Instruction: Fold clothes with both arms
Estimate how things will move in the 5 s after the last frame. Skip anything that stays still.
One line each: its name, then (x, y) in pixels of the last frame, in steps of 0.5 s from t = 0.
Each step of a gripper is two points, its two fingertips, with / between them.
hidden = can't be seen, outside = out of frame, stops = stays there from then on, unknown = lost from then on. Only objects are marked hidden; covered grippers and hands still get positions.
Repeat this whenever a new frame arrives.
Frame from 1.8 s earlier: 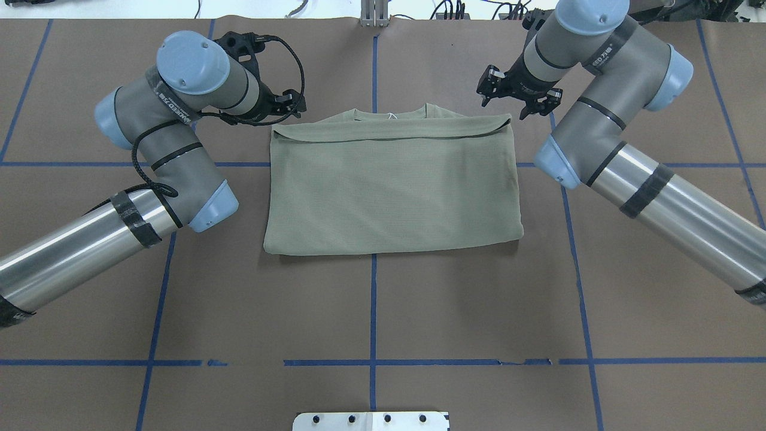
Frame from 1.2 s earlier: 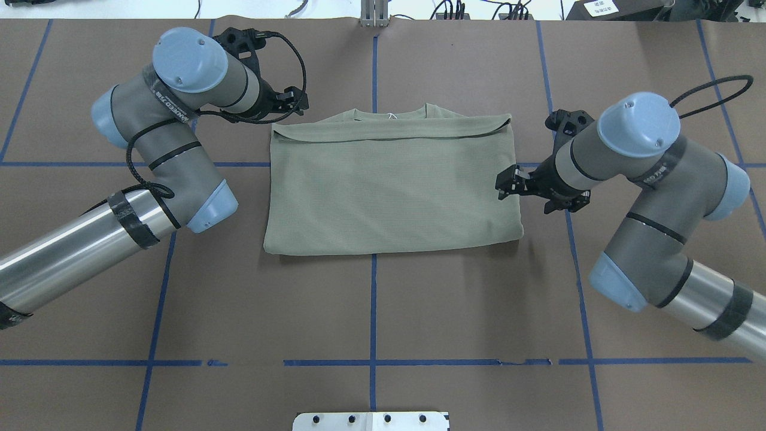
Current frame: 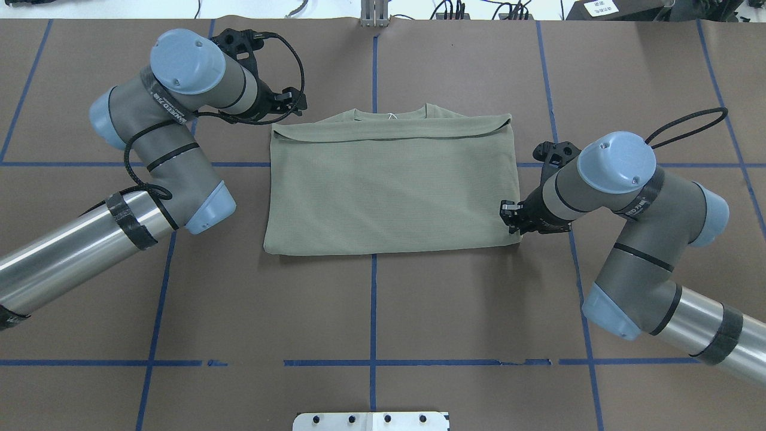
olive green shirt: (394, 184) (395, 187) (438, 232) (471, 299) (474, 306) stops
robot's left gripper: (258, 119)/(299, 111) (259, 118)/(300, 111) (260, 118)/(301, 110) (260, 117)/(301, 110) (263, 116)/(304, 109) (280, 181)/(321, 171) (323, 276)/(364, 261) (322, 285)/(361, 269) (314, 274)/(352, 259) (321, 284)/(357, 270) (329, 286)/(353, 277)
robot's right gripper: (509, 228)/(520, 230) (516, 234)/(517, 235) (544, 308)/(545, 308) outside (525, 424)/(556, 430) (525, 272)/(572, 294) (540, 234)/(585, 259) (537, 230)/(581, 256) stops

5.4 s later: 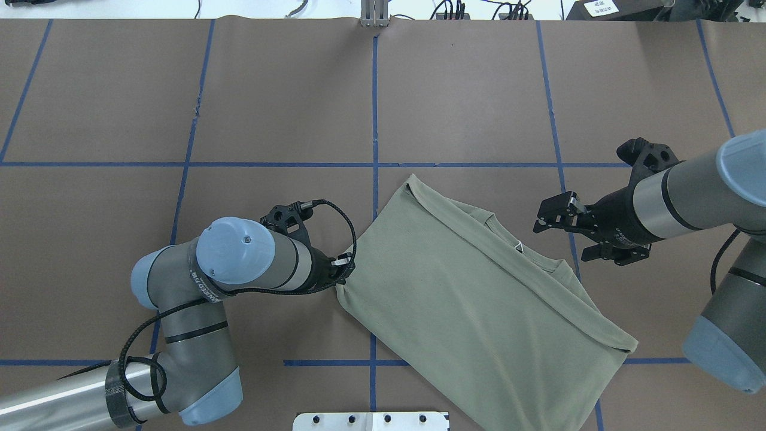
olive green shirt: (475, 306) (460, 295) (410, 257) (387, 219) (372, 196) stops
robot's left gripper: (339, 279)/(342, 278) (321, 238)/(324, 236) (296, 168)/(299, 167) (303, 108)/(306, 107) (317, 76)/(319, 76) (290, 62)/(319, 57) (255, 62)/(293, 60) (223, 84)/(263, 84) (214, 92)/(256, 93) stops
robot's right gripper: (536, 228)/(580, 254) (529, 220)/(572, 246) (524, 213)/(567, 239) (517, 207)/(560, 233) (510, 204)/(553, 230) (497, 200)/(541, 223) (460, 209)/(508, 222) (425, 221)/(473, 226) (404, 249)/(450, 248) (403, 277)/(448, 274) (414, 286)/(459, 282)

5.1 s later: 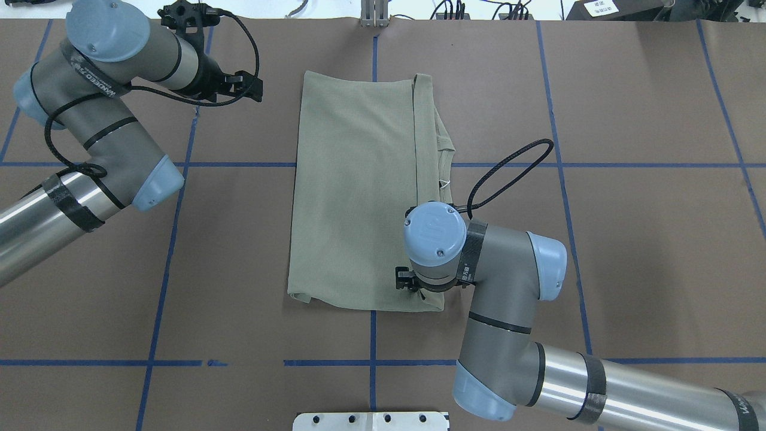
robot's left gripper: (218, 97)/(259, 97) (219, 98)/(260, 98) (226, 105)/(267, 105) (234, 115)/(275, 113) (236, 117)/(277, 114) (235, 117)/(275, 115) (235, 117)/(276, 115) (237, 116)/(277, 114) (245, 120)/(285, 118) (250, 125)/(290, 121) (254, 113)/(295, 110)
robot's right gripper: (416, 286)/(461, 283) (428, 289)/(473, 286) (452, 289)/(498, 285) (479, 286)/(524, 280) (462, 246)/(508, 240) (426, 226)/(470, 220) (434, 232)/(477, 225) (444, 235)/(487, 229) (484, 228)/(528, 222) (474, 204)/(519, 198) (443, 199)/(485, 189)

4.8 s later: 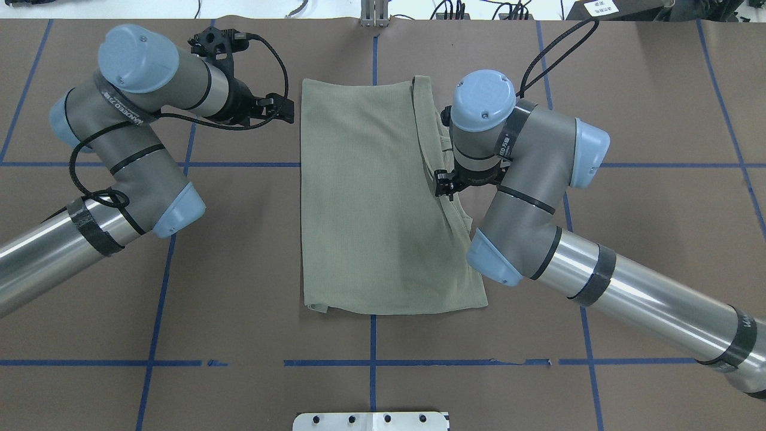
robot's left gripper: (251, 120)/(292, 117) (256, 105)/(297, 102) stops
robot's right gripper: (452, 197)/(495, 188) (431, 201)/(472, 192) (430, 201)/(470, 190) (437, 189)/(478, 179) (451, 178)/(491, 167) (464, 166)/(504, 155) (431, 157)/(472, 146) (433, 174)/(473, 164) (436, 182)/(476, 172) (445, 180)/(484, 170) (462, 170)/(502, 160)

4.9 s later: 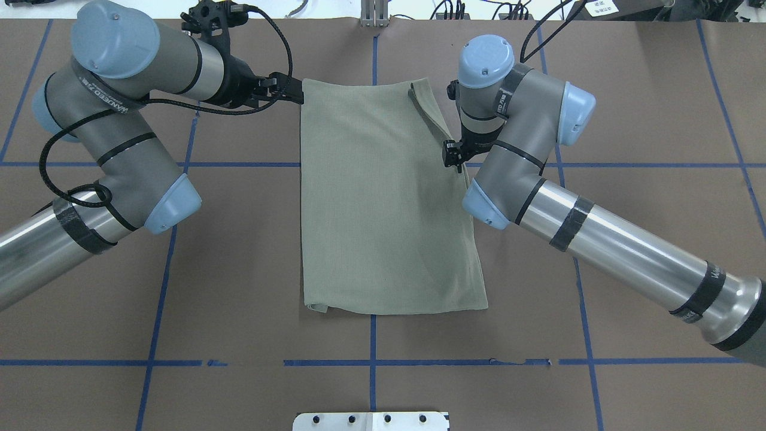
robot's left gripper: (260, 102)/(301, 98) (260, 102)/(301, 98) (260, 102)/(301, 99) (275, 173)/(315, 161) (303, 285)/(344, 265) (312, 332)/(354, 312) (302, 312)/(344, 290) (297, 302)/(336, 280) (302, 301)/(336, 282) (304, 301)/(335, 284) (309, 300)/(333, 287)
robot's right gripper: (459, 169)/(500, 160) (468, 164)/(509, 154) (449, 143)/(490, 133) (462, 164)/(509, 156) (482, 190)/(533, 186) (485, 194)/(536, 190) stops

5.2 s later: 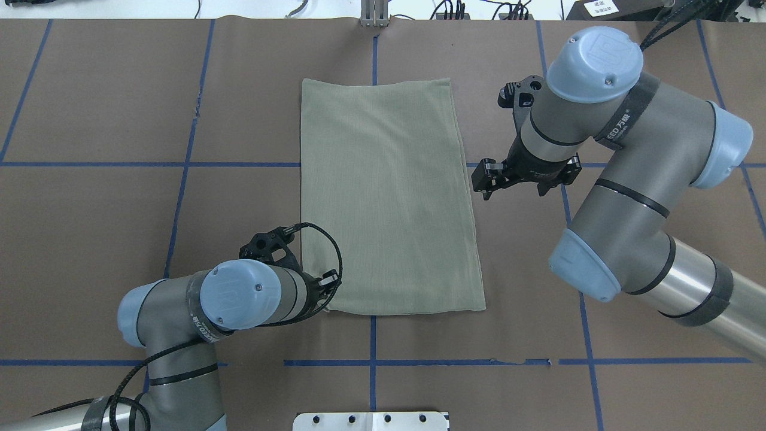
robot's left gripper: (315, 297)/(326, 291) (321, 295)/(325, 292) (327, 295)/(332, 293) (328, 299)/(333, 297) stops
robot's right gripper: (486, 196)/(537, 192) (482, 195)/(533, 193) (449, 227)/(500, 235) (434, 269)/(479, 289) (435, 285)/(478, 307) (433, 289)/(475, 310) (429, 295)/(470, 315) (431, 296)/(473, 316) (434, 296)/(473, 314) (436, 297)/(468, 313) (434, 295)/(458, 307)

